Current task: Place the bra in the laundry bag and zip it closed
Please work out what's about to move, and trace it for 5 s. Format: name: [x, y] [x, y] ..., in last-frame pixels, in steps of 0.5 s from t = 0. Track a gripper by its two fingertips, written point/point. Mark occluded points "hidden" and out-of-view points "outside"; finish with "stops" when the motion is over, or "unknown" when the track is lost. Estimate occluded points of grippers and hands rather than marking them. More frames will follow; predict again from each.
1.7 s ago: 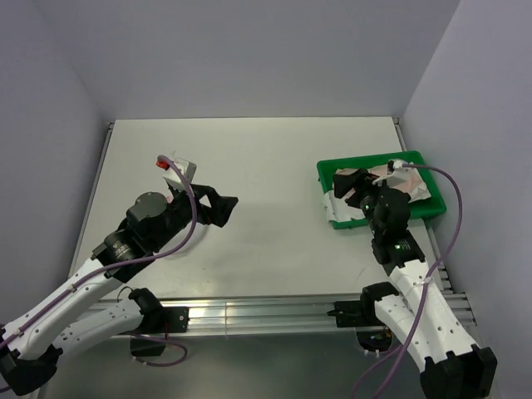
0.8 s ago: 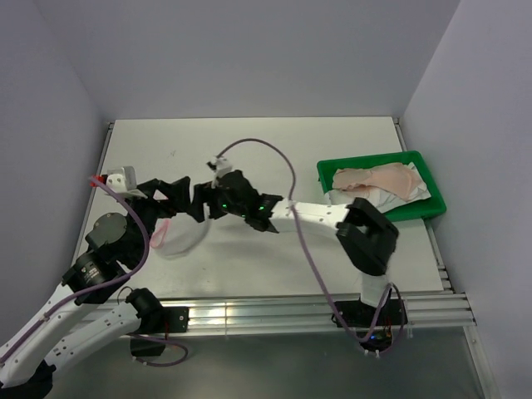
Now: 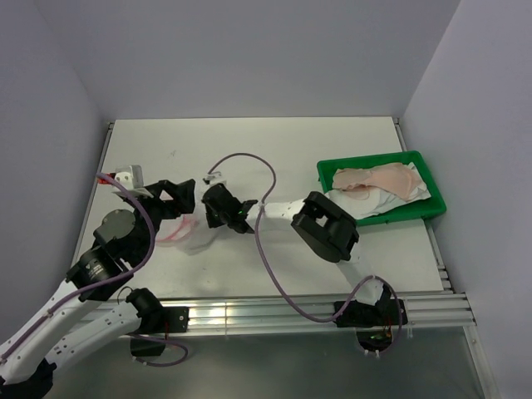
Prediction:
white mesh laundry bag with pink trim: [187, 226] [204, 217] [215, 210] [218, 204] [217, 201] [216, 201] [215, 205] [214, 209] [216, 205] [226, 203] [226, 201]
robot's left gripper: [163, 182]/[193, 179] [172, 182]/[201, 180] [137, 172]/[164, 166] [139, 175]/[167, 169] [145, 176]/[172, 170] [151, 182]/[178, 176] [152, 183]/[178, 177] [158, 189]/[183, 183] [170, 213]/[193, 203] [183, 222]/[201, 211] [204, 218]/[204, 218]
robot's right gripper: [209, 217]/[209, 217] [230, 206]/[244, 201] [179, 215]/[190, 196] [179, 225]/[186, 207] [184, 213]/[185, 212] [177, 223]/[184, 211] [182, 219]/[182, 219] [189, 175]/[189, 175] [216, 163]/[216, 163] [231, 161]/[231, 161] [233, 162]/[233, 162]

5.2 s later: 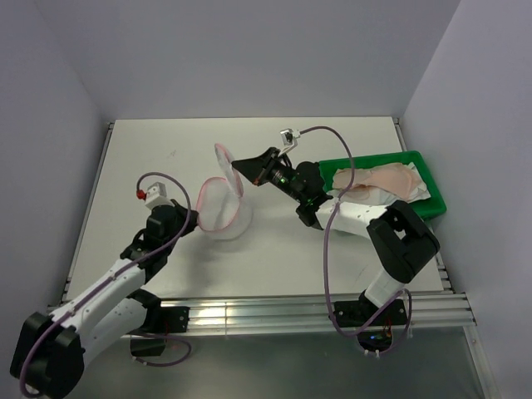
white mesh laundry bag with pink trim: [224, 200] [193, 210] [182, 218] [186, 222] [194, 225] stops
pink bra: [378, 181] [378, 181] [378, 181] [378, 181] [378, 181] [378, 181] [378, 181] [376, 181] [333, 154] [285, 185] [270, 214]
robot's left gripper: [195, 212]/[195, 212] [160, 201]/[160, 201] [128, 219]/[142, 198] [158, 202]/[173, 189] [161, 210]/[176, 198] [179, 189]/[196, 187] [189, 193]/[213, 202] [191, 194]/[215, 203] [209, 197]/[229, 204] [214, 193]/[234, 195] [235, 195]/[256, 194]
robot's right gripper: [233, 162]/[233, 162] [213, 175]/[213, 175] [211, 182]/[211, 182] [214, 184]/[214, 184] [236, 180]/[250, 182] [324, 170]/[340, 177] [347, 182]/[367, 195] [356, 179]/[356, 179] [351, 137]/[351, 137] [301, 184]/[316, 183] [298, 209]/[315, 209]

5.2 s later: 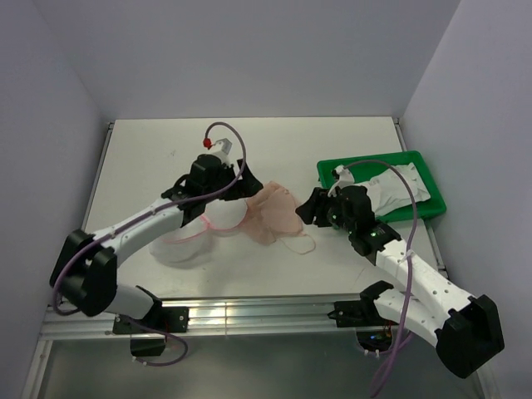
pink bra: [271, 214] [272, 214] [272, 214] [270, 213] [273, 199] [276, 183] [268, 191] [268, 195] [263, 191] [259, 203] [261, 218]
robot's left gripper: [241, 189]/[261, 186] [262, 208]/[272, 209] [261, 213]/[273, 214] [264, 216]/[269, 216] [271, 192]/[271, 192] [266, 186]/[266, 186] [267, 184]/[267, 184] [268, 188]/[268, 188] [226, 184]/[244, 191] [219, 193]/[240, 208] [238, 209]/[247, 231]
robot's right gripper: [297, 209]/[310, 209] [306, 209]/[315, 209] [306, 209]/[315, 209] [306, 208]/[315, 209] [297, 210]/[314, 206] [278, 208]/[298, 182] [268, 215]/[290, 188] [274, 198]/[280, 189] [275, 174]/[275, 174] [271, 199]/[271, 199] [275, 206]/[275, 206]

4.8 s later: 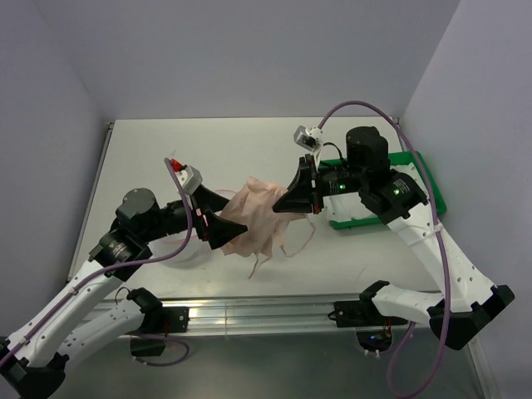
pink bra: [259, 218] [266, 218] [268, 221] [263, 248] [263, 253] [264, 242] [260, 235] [237, 209] [213, 184] [188, 178] [185, 182]
robot's left gripper: [234, 203]/[246, 226] [244, 217]/[249, 233] [249, 226]/[249, 226] [249, 236]/[249, 236] [251, 234]/[251, 234] [254, 226]/[254, 226] [253, 217]/[253, 217] [199, 182]/[224, 188] [130, 207]/[152, 196] [139, 214]/[156, 204] [151, 217]/[160, 213]
robot's right gripper: [273, 207]/[273, 207] [277, 204]/[277, 204] [278, 199]/[278, 199] [278, 178]/[280, 170] [276, 214]/[277, 187] [264, 229]/[268, 197] [256, 231]/[260, 214] [251, 213]/[251, 213] [215, 175]/[216, 175] [195, 172]/[195, 172] [190, 177]/[190, 177]

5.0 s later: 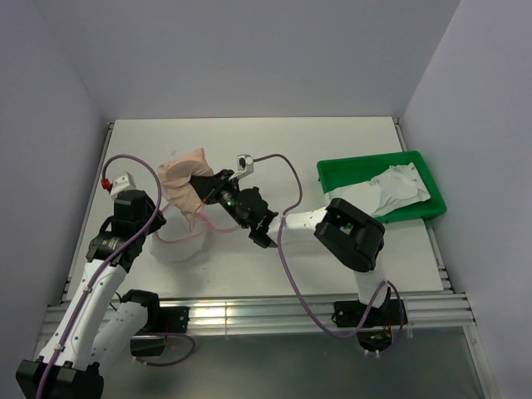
white mesh laundry bag with pink trim: [194, 226] [193, 226] [193, 230] [190, 231] [191, 219] [192, 219] [193, 219] [197, 212] [210, 186] [206, 190] [201, 198]
pink bra: [185, 181] [185, 202] [185, 218] [184, 224] [187, 222] [187, 221] [188, 220] [192, 214] [200, 197] [198, 202] [193, 213]
robot's left gripper: [151, 217]/[160, 213] [152, 210]/[152, 210] [169, 198]/[169, 198] [177, 196]/[177, 196] [176, 204]/[176, 204] [174, 202]/[174, 202] [176, 202]/[176, 202] [178, 199]/[178, 199] [171, 182]/[171, 182] [171, 183]/[171, 183] [157, 183]/[168, 175]
robot's right gripper: [190, 177]/[190, 177] [192, 201]/[192, 201] [188, 215]/[188, 215] [169, 211]/[170, 211] [172, 216]/[190, 214] [197, 210]/[219, 207] [247, 211]/[264, 212] [245, 209]/[245, 209] [254, 152]/[254, 152] [252, 179]/[252, 179] [234, 179]/[234, 179]

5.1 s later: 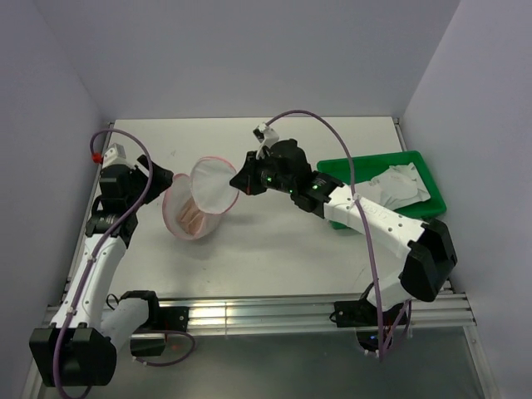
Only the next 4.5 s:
white mesh laundry bag with pink trim: [199, 199] [208, 197] [216, 195] [219, 200] [220, 204] stops
pink bra: [192, 215] [199, 212] [202, 208] stops
white bra: [378, 194] [378, 194] [378, 194] [378, 194] [377, 193] [374, 192] [348, 156] [301, 165] [284, 171] [284, 170]
robot's left gripper: [152, 186]/[170, 173] [159, 182]/[178, 172] [176, 181]/[196, 176] [180, 179]/[200, 175] [190, 182]/[210, 182] [189, 182]/[209, 183] [186, 183]/[207, 183] [186, 183]/[207, 184] [204, 182]/[222, 182] [257, 162]/[272, 160]
robot's right gripper: [232, 182]/[232, 182] [244, 181]/[244, 181] [245, 171]/[266, 171] [291, 152]/[311, 157] [348, 186]/[373, 196] [361, 191]/[361, 191] [363, 141]/[363, 141] [308, 124]/[326, 128] [308, 151]/[327, 158] [324, 177]/[342, 182]

